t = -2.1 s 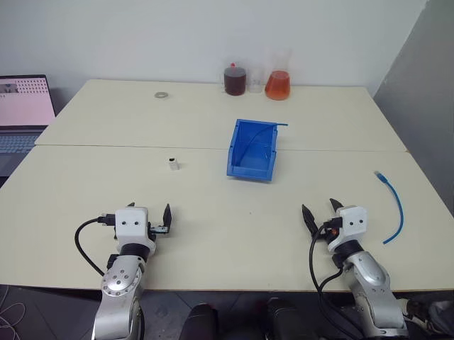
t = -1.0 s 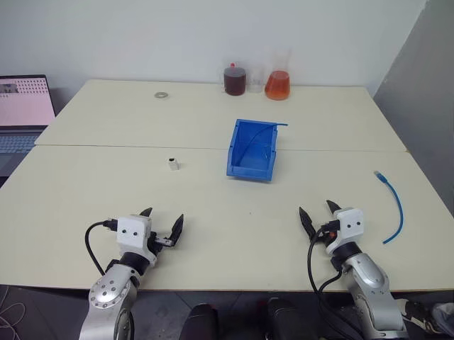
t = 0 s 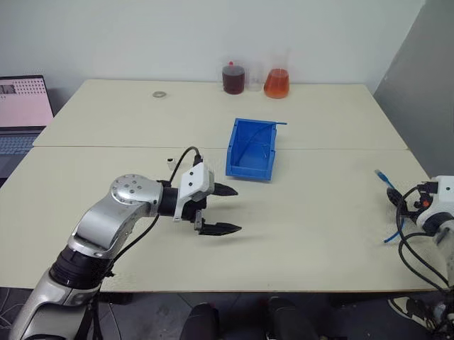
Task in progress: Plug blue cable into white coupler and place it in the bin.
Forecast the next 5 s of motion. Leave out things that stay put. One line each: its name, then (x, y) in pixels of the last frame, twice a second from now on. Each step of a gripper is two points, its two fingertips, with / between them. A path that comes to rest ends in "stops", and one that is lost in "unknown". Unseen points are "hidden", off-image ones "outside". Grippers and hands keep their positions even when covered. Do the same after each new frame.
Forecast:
blue ethernet cable: (398, 204) (398, 204) (383, 206) (329, 213) (267, 223) (257, 231) (258, 232) (258, 232) (260, 231) (270, 219) (298, 186)
left gripper: (238, 193)/(242, 228) (241, 197)/(244, 230) (234, 198)/(237, 231) (206, 209)/(211, 240) (170, 222)/(181, 250) (172, 218)/(184, 245) (188, 216)/(198, 244) (198, 214)/(208, 242) (205, 229)/(209, 241) (214, 227)/(217, 233) (236, 194)/(239, 199)
right gripper: (387, 188)/(414, 186) (386, 200)/(401, 196) (374, 200)/(376, 198) (314, 205)/(315, 203) (251, 217)/(252, 213) (242, 227)/(242, 216) (248, 232)/(248, 200) (250, 238)/(249, 203) (250, 240)/(250, 205) (255, 248)/(257, 210) (245, 244)/(253, 213)

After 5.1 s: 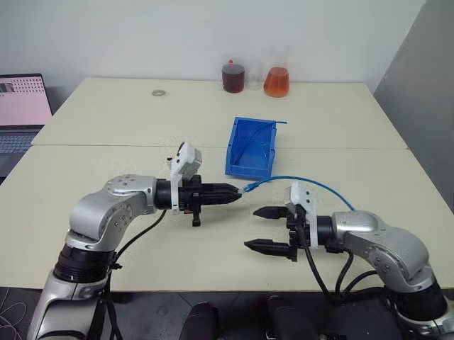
blue ethernet cable: (302, 181) (303, 180) (295, 186) (294, 187) (297, 188) (305, 188) (306, 187) (306, 187) (306, 187) (307, 187) (310, 191)
left gripper: (239, 189)/(242, 195) (237, 193)/(240, 199) (234, 200)/(236, 207) (234, 203)/(236, 211) (232, 204)/(234, 216) (211, 197)/(223, 220) (192, 183)/(209, 200) (173, 170)/(196, 179) (165, 163)/(189, 168) (166, 163)/(181, 167) (179, 178)/(187, 183)
right gripper: (244, 243)/(253, 213) (243, 220)/(252, 197) (240, 212)/(246, 191) (242, 205)/(244, 196) (245, 203)/(246, 197) (253, 202)/(255, 195) (254, 200)/(256, 194) (256, 199)/(257, 193) (256, 198)/(258, 193) (257, 198)/(259, 192) (260, 204)/(261, 198)

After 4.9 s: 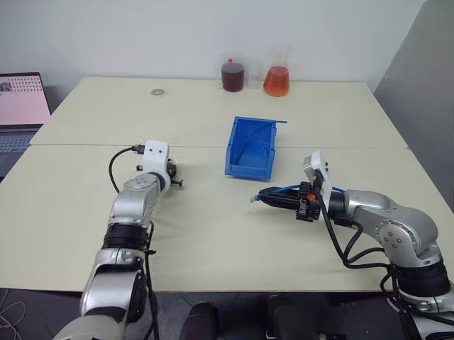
blue ethernet cable: (308, 186) (317, 204) (302, 198) (277, 198) (273, 198) (266, 193) (267, 193) (267, 191) (262, 191) stops
white coupler: hidden (216, 217) (222, 230) stops
left gripper: (165, 164)/(174, 167) (219, 215)/(222, 225) (223, 226)/(226, 239) (225, 226)/(228, 239) (225, 226)/(228, 239) (225, 226)/(227, 239) (226, 226)/(228, 239) (227, 226)/(230, 239) (225, 226)/(228, 238) (225, 227)/(227, 239) (226, 220)/(231, 239)
right gripper: (258, 197)/(260, 191) (264, 222)/(265, 216) (250, 220)/(251, 213) (230, 225)/(231, 218) (227, 226)/(228, 220) (225, 226)/(226, 220) (227, 226)/(228, 220) (228, 227)/(228, 221) (223, 226)/(224, 220) stops

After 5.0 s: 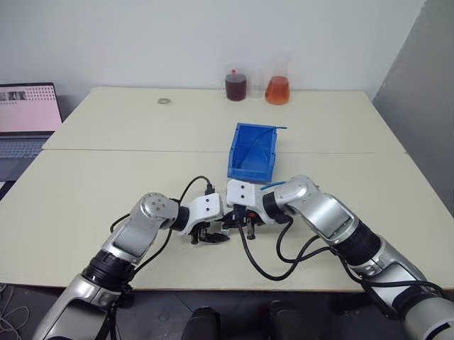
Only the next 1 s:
blue ethernet cable: (262, 191) (271, 161) (279, 127)
white coupler: (225, 230) (235, 197) (245, 159)
left gripper: (226, 220)/(231, 239) (215, 192)/(226, 216) (204, 163)/(222, 186)
right gripper: (223, 225)/(224, 219) (236, 188)/(237, 183) (250, 145)/(251, 141)

